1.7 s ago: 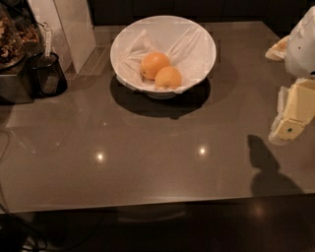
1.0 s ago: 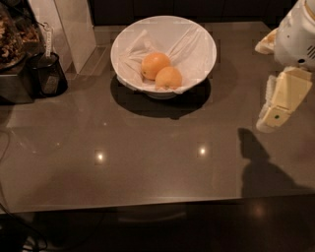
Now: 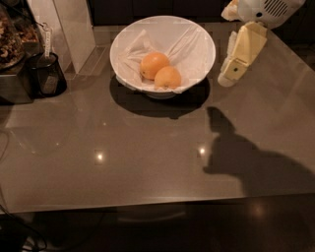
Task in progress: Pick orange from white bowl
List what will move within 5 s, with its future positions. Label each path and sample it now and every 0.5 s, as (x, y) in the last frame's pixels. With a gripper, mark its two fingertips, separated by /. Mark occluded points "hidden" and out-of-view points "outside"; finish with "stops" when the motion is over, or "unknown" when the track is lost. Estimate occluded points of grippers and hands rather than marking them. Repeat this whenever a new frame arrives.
robot gripper: (223, 82)/(223, 15) (212, 70)/(216, 8) (201, 59)/(209, 0) (197, 60)/(206, 3) (186, 64)/(201, 13) (181, 66)/(198, 17) (177, 68)/(195, 22) (172, 69)/(188, 31) (171, 68)/(181, 42) (170, 69)/(174, 50) (165, 75)/(171, 56)

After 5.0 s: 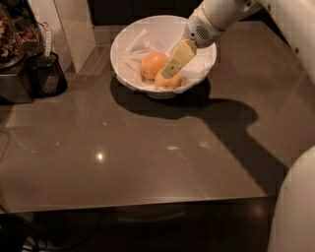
orange: (168, 79) (168, 79) (168, 79) (168, 79) (168, 79) (168, 79) (168, 79) (168, 79) (168, 79) (169, 78) (180, 69)
robot gripper: (165, 75)/(171, 56) (162, 76)/(169, 56) (162, 78)/(169, 57) (163, 80)/(170, 59) (164, 82)/(170, 61) (164, 84)/(170, 63) (163, 86)/(169, 65) (162, 89)/(169, 67) (160, 91)/(167, 69) (162, 90)/(168, 69) (173, 81)/(178, 60)

